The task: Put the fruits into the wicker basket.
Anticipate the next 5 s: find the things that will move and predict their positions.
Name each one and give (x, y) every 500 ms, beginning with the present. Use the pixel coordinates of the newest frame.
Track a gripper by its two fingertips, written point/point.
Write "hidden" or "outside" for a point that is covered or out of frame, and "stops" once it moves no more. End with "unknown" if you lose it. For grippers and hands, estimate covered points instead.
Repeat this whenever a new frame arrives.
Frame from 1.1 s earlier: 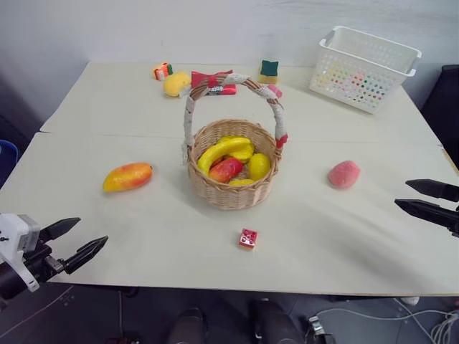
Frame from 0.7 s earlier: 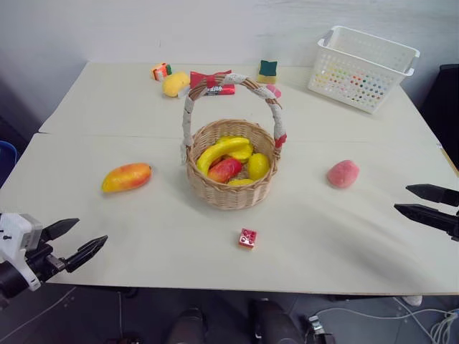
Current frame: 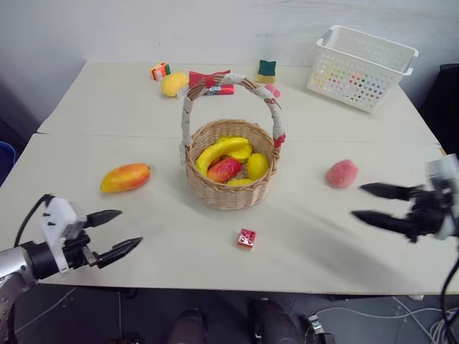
small red and yellow block: (247, 239) (247, 239) (277, 227) (343, 211) (376, 211) hidden hidden (377, 213) stops
orange-yellow mango: (127, 177) (127, 177) (127, 177) (127, 177) (127, 177) (127, 177) (135, 176) (169, 180) (230, 142) (235, 163) (235, 163)
pink peach: (344, 174) (344, 174) (344, 174) (344, 174) (344, 174) (344, 174) (344, 174) (344, 174) (344, 174) (344, 174) (336, 168)
left gripper: (122, 211)/(143, 238) (173, 209)/(178, 249) (185, 203)/(188, 244) (192, 188)/(197, 228) (166, 171)/(175, 208) (116, 154)/(131, 186) (128, 165)/(138, 188) (161, 168)/(169, 196) (218, 130)/(228, 162) (224, 148)/(227, 193) (226, 143)/(234, 186)
right gripper: (359, 186)/(351, 212) (252, 218)/(247, 250) (274, 215)/(267, 237) (344, 201)/(328, 210) (357, 191)/(339, 210) (297, 175)/(301, 222) (293, 168)/(293, 213) (295, 166)/(294, 208) (309, 160)/(299, 193) (358, 158)/(329, 164) (347, 159)/(320, 169)

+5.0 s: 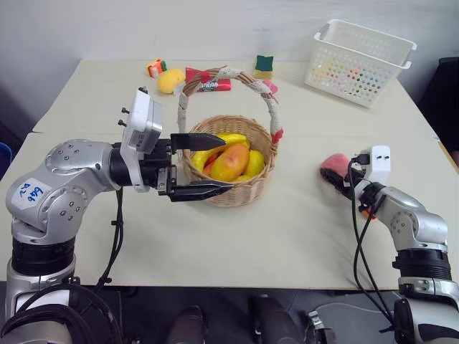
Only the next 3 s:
orange-yellow mango: (235, 163) (235, 163) (235, 163) (235, 163) (242, 158) (283, 148) (344, 144)
pink peach: (336, 168) (291, 159) (234, 155) (205, 155) (219, 143) (273, 122) (334, 120)
wicker basket: (233, 155) (233, 155) (233, 155) (233, 155) (245, 150) (294, 140) (355, 135)
left gripper: (226, 143)/(234, 186) (213, 135)/(223, 177) (199, 128)/(212, 168) (195, 123)/(209, 162) (198, 118)/(212, 157) (203, 116)/(216, 155) (215, 116)/(226, 155)
right gripper: (347, 159)/(320, 169) (316, 149)/(293, 162) (278, 138)/(259, 158) (278, 130)/(256, 149) (290, 124)/(270, 133) (342, 129)/(328, 130) (406, 137)/(387, 135)

